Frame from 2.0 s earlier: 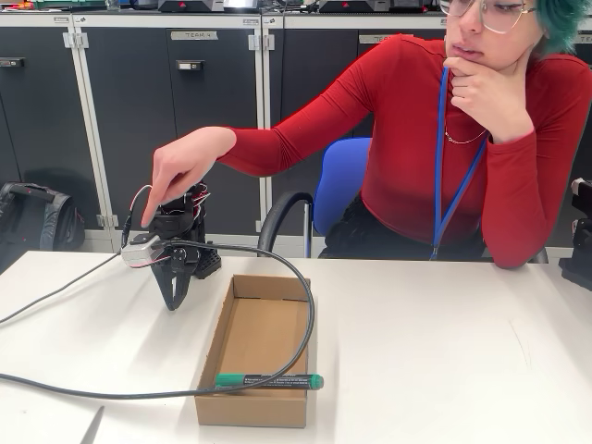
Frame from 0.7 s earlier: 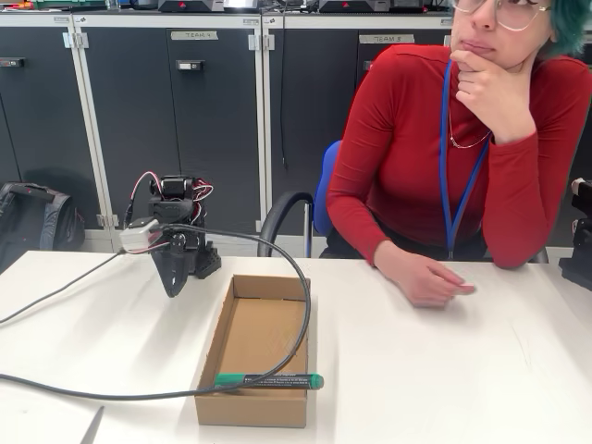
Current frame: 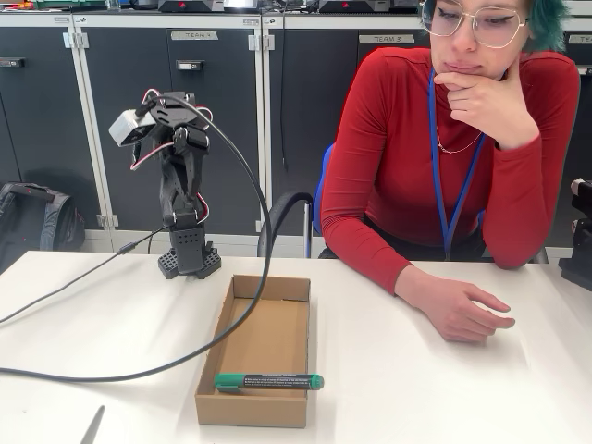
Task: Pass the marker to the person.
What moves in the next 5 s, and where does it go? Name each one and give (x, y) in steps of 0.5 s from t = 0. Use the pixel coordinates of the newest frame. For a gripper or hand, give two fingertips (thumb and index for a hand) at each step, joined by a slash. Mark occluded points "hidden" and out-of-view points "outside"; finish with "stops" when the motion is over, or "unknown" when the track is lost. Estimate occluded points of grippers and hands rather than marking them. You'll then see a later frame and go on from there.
hand on the left: (510, 309)/(514, 322) (506, 310)/(512, 322) (426, 277)/(437, 298) (347, 245)/(363, 275) (351, 257)/(366, 294) (355, 270)/(369, 313) (359, 282)/(373, 332) (362, 272)/(376, 320) (366, 276)/(381, 324) stops
hand on the right: (519, 54)/(434, 80) (517, 62)/(453, 80) (502, 147)/(449, 175) (487, 231)/(444, 271) (494, 248)/(440, 292) (501, 265)/(436, 312) (509, 281)/(432, 333) (510, 271)/(433, 331) (510, 270)/(434, 330) (508, 272)/(431, 323) (499, 268)/(429, 320)
gripper: (191, 207)/(191, 207) (200, 167)/(200, 167) (225, 184)/(225, 184) (253, 209)/(253, 209) (260, 226)/(260, 226) (253, 264)/(253, 264) (233, 308)/(233, 308) (241, 336)/(241, 336) (246, 361)/(246, 361) (258, 367)/(261, 365) (266, 373)/(268, 370)

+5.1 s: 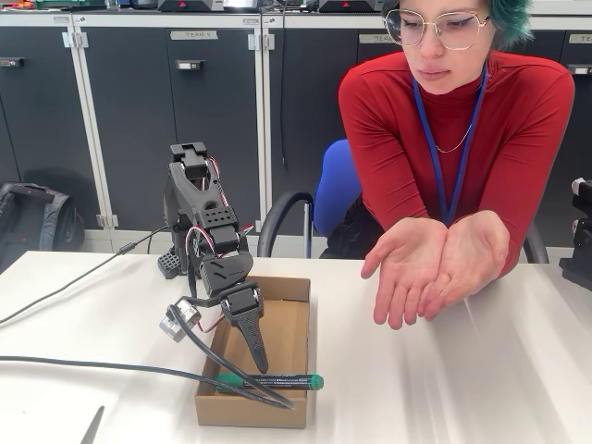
green-capped marker: (269, 381) (268, 384) (268, 384) (267, 375) (266, 362) (276, 345) (300, 291) (306, 233) (303, 200) (318, 179) (338, 168)
hand on the left: (363, 277)/(378, 323) (362, 274)/(377, 321) (360, 277)/(376, 324) (359, 276)/(374, 322) (358, 276)/(372, 322) (359, 279)/(374, 325) (363, 283)/(378, 328) (364, 286)/(375, 327) (362, 284)/(373, 325) (357, 281)/(367, 320) (352, 278)/(362, 311)
hand on the right: (497, 267)/(428, 319) (495, 265)/(427, 318) (489, 262)/(421, 317) (484, 259)/(419, 315) (482, 258)/(417, 315) (483, 260)/(418, 317) (487, 265)/(422, 321) (486, 266)/(420, 321) (485, 263)/(420, 320) (480, 263)/(414, 317) (476, 266)/(409, 315)
gripper: (266, 378)/(266, 376) (273, 379)/(267, 381) (264, 389)/(256, 395) (264, 390)/(259, 394) (262, 389)/(261, 389) (277, 382)/(276, 383) (308, 321)/(307, 320) (315, 255)/(315, 253) (317, 220)/(317, 218) (332, 182)/(332, 180) (355, 176)/(356, 174)

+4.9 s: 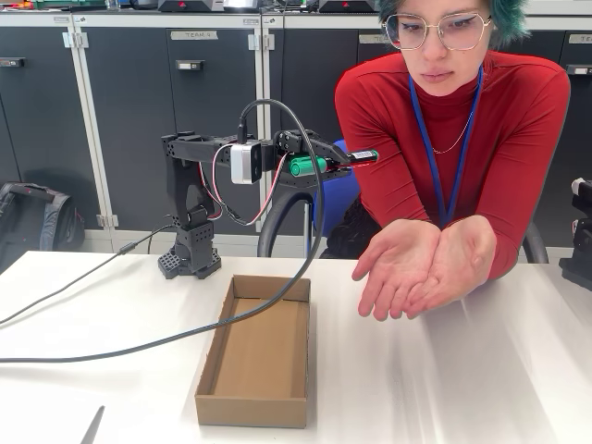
green-capped marker: (334, 162) (349, 184) (352, 230) (362, 234) (372, 237) (382, 241) (388, 242) (389, 239) (388, 236) (388, 239) (390, 252)
hand on the left: (353, 278)/(363, 315) (350, 277)/(361, 298) (349, 273)/(358, 294) (343, 277)/(346, 295) (340, 280)/(339, 295) (342, 283)/(339, 296) (344, 283)/(341, 294) (345, 281)/(343, 292) (347, 280)/(345, 290) (348, 278)/(347, 290) (349, 276)/(349, 292)
hand on the right: (476, 265)/(409, 315) (476, 268)/(408, 314) (472, 265)/(400, 308) (467, 270)/(389, 309) (463, 273)/(383, 310) (463, 273)/(384, 311) (462, 272)/(383, 310) (464, 271)/(384, 308) (468, 269)/(387, 307) (469, 268)/(390, 307) (467, 268)/(394, 308)
gripper: (351, 169)/(351, 167) (367, 195)/(367, 193) (368, 249)/(369, 247) (374, 256)/(374, 255) (391, 258)/(391, 256) (401, 257)/(402, 255) (404, 255)/(409, 234) (400, 264)/(411, 226) (386, 265)/(401, 239) (383, 251)/(396, 229) (368, 262)/(378, 249)

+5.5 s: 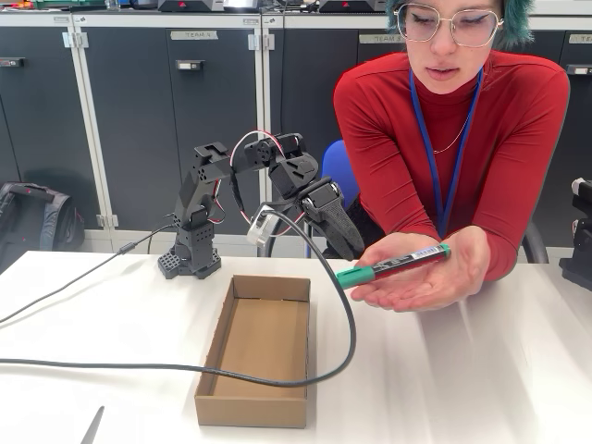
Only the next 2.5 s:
green-capped marker: (392, 265) (409, 255) (430, 236) (448, 206) (379, 252) (265, 282)
hand on the left: (350, 274)/(352, 295) (364, 266)/(371, 279) (388, 250)/(407, 230) (464, 179)/(458, 195) (371, 220)/(379, 240) (239, 248)/(232, 266)
hand on the right: (464, 268)/(398, 309) (479, 259)/(412, 296) (509, 253)/(453, 276) (535, 117)/(527, 114) (514, 52)/(521, 37) (527, 57)/(536, 46)
gripper: (352, 262)/(363, 256) (334, 236)/(350, 225) (306, 214)/(327, 199) (285, 197)/(308, 179) (284, 194)/(306, 175) unknown

